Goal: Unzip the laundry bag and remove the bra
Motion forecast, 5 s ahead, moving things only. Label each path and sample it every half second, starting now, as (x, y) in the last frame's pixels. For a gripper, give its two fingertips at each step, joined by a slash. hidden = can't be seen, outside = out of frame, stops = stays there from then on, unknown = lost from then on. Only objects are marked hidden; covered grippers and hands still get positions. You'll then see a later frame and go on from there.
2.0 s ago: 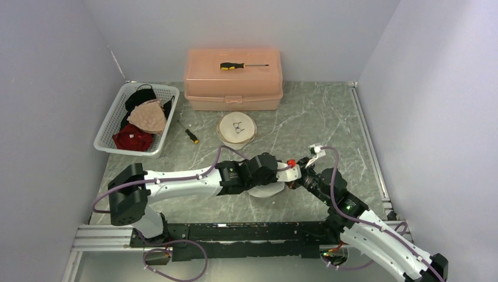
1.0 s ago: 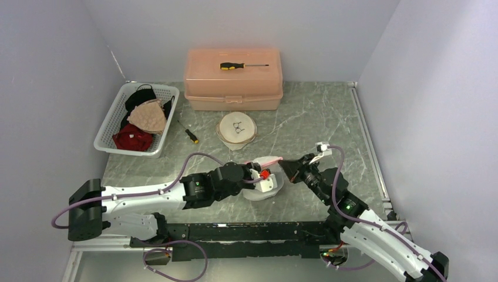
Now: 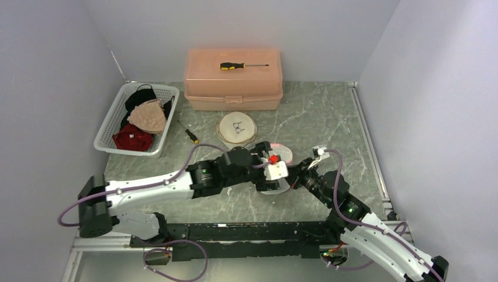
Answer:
white mesh laundry bag with pink trim: (275, 168) (274, 168) (274, 174) (274, 179) (272, 180) (270, 180) (268, 172) (269, 160) (278, 174) (278, 178) (278, 180)
robot's left gripper: (273, 151)/(279, 176) (273, 161)/(274, 180) (274, 167)/(274, 167) (267, 168)/(267, 168) (260, 169)/(260, 169) (258, 172)/(258, 172) (255, 157)/(255, 157) (259, 152)/(260, 156) (255, 162)/(261, 180) (240, 161)/(259, 171) (247, 167)/(262, 159)
robot's right gripper: (279, 167)/(280, 167) (279, 168)/(280, 168) (282, 168)/(283, 168) (288, 166)/(289, 166) (287, 163)/(287, 163) (284, 161)/(294, 161) (289, 156)/(302, 157) (289, 160)/(302, 161) (290, 161)/(303, 162) (285, 154)/(299, 152) (282, 153)/(296, 152)

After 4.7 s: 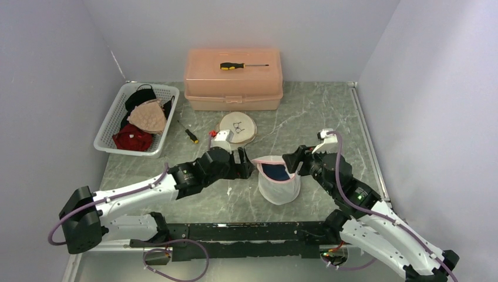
white mesh laundry bag with pink trim: (278, 180) (278, 180) (278, 180) (276, 181) (273, 183) (273, 183) (271, 183) (267, 183) (254, 172) (245, 163) (245, 166)
navy blue bra: (276, 175) (276, 175) (276, 175) (272, 178) (267, 180) (267, 181) (265, 181) (260, 179) (249, 171) (240, 167) (240, 168)
robot's left gripper: (235, 166)/(254, 167) (251, 171)/(266, 162) (258, 172)/(263, 169) (251, 179)/(251, 179) (247, 180)/(247, 180) (247, 177)/(247, 177) (245, 179)/(245, 179) (244, 179)/(244, 179) (230, 153)/(230, 153) (216, 170)/(216, 170) (223, 171)/(223, 171)
robot's right gripper: (284, 155)/(298, 153) (282, 153)/(296, 152) (280, 156)/(294, 154) (266, 158)/(280, 153) (252, 168)/(265, 158) (257, 166)/(264, 161) (255, 167)/(265, 158) (262, 162)/(263, 161) (262, 140)/(263, 140) (269, 160)/(271, 160) (270, 155)/(281, 151)

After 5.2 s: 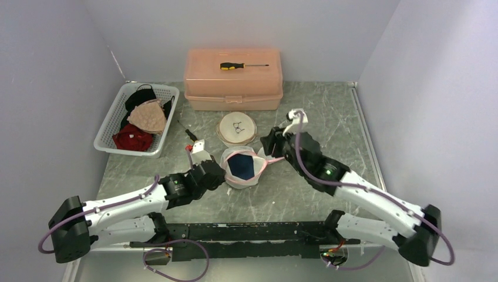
white mesh laundry bag with pink trim: (245, 167) (247, 167) (255, 167) (255, 165) (254, 165) (250, 166) (248, 166) (248, 166) (251, 164) stops
robot's left gripper: (224, 171)/(224, 171) (223, 173)/(223, 173) (224, 174)/(224, 174) (217, 174)/(225, 172) (214, 162)/(231, 161) (218, 165)/(220, 165) (215, 170)/(215, 170) (223, 171)/(223, 171) (227, 172)/(227, 172) stops
robot's right gripper: (262, 137)/(273, 136) (274, 164)/(284, 164) (282, 159)/(299, 166) (287, 158)/(301, 167) (253, 160)/(266, 158) (239, 164)/(249, 161) (246, 165)/(257, 163) (244, 162)/(256, 158) (243, 166)/(254, 164) (245, 164)/(259, 163) (245, 169)/(256, 169)

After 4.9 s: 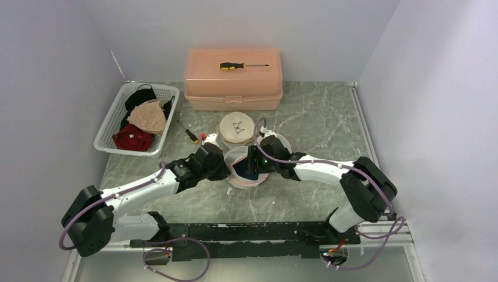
white mesh laundry bag with pink trim: (254, 163) (249, 164) (251, 167) (254, 169) (262, 173) stops
navy blue bra: (247, 168) (244, 168) (246, 168) (246, 167) (247, 167) (248, 162) (252, 147) (255, 137) (256, 132) (254, 131) (254, 128)
robot's left gripper: (229, 172)/(229, 172) (229, 174)/(229, 174) (225, 175)/(225, 175) (226, 169)/(226, 169) (226, 170)/(226, 170) (221, 166)/(224, 166) (203, 159)/(215, 157) (205, 143)/(220, 149) (243, 132)/(252, 153) (260, 130)/(267, 152) (269, 122)/(275, 140)
robot's right gripper: (244, 168)/(258, 167) (247, 167)/(249, 167) (252, 161)/(253, 161) (253, 163)/(253, 163) (254, 160)/(254, 160) (258, 154)/(258, 154) (263, 137)/(263, 137) (268, 123)/(268, 123) (266, 114)/(266, 114) (265, 113)/(265, 113) (265, 110)/(266, 110)

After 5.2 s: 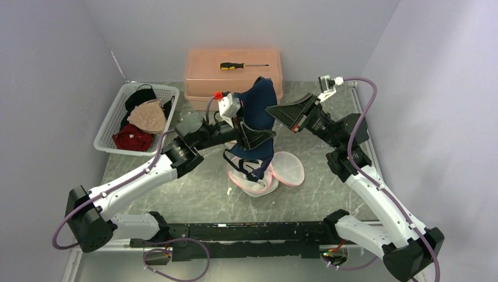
navy blue bra: (254, 125) (245, 111) (224, 93) (181, 73) (137, 64) (118, 70) (126, 79) (135, 99) (146, 111) stops
robot's left gripper: (273, 125)/(275, 132) (264, 121)/(264, 121) (242, 84)/(242, 84) (189, 47)/(189, 47) (109, 45)/(109, 45) (122, 46)/(122, 46) (121, 56)/(121, 56) (131, 78)/(131, 78) (148, 98)/(148, 98) (141, 101)/(152, 100) (127, 94)/(147, 89)
robot's right gripper: (266, 108)/(266, 108) (269, 113)/(274, 108) (284, 110)/(298, 103) (301, 121)/(317, 116) (277, 142)/(290, 141) (276, 149)/(288, 147) (271, 155)/(282, 152) (271, 157)/(282, 153) (275, 155)/(289, 151) stops

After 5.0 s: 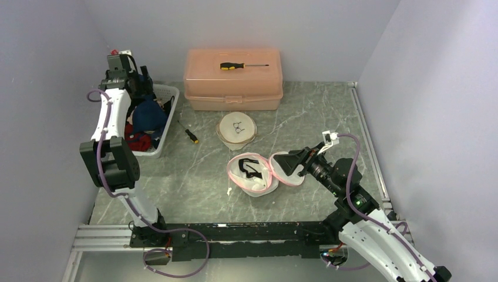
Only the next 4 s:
navy blue bra: (147, 111) (147, 111) (146, 107) (145, 115) (145, 122) (146, 121) (144, 120) stops
robot's left gripper: (127, 96)/(148, 91) (134, 103)/(154, 99) (145, 107)/(148, 106) (136, 102)/(137, 102) (131, 118)/(151, 114) (148, 100)/(148, 100) (151, 130)/(151, 130) (196, 119)/(211, 118) (223, 166)/(237, 165)
robot's right gripper: (275, 155)/(289, 151) (274, 156)/(289, 153) (274, 157)/(289, 153) (274, 158)/(289, 154) (274, 159)/(288, 155) (273, 159)/(287, 155) (274, 159)/(288, 156) (259, 157)/(274, 154) (248, 168)/(260, 164)

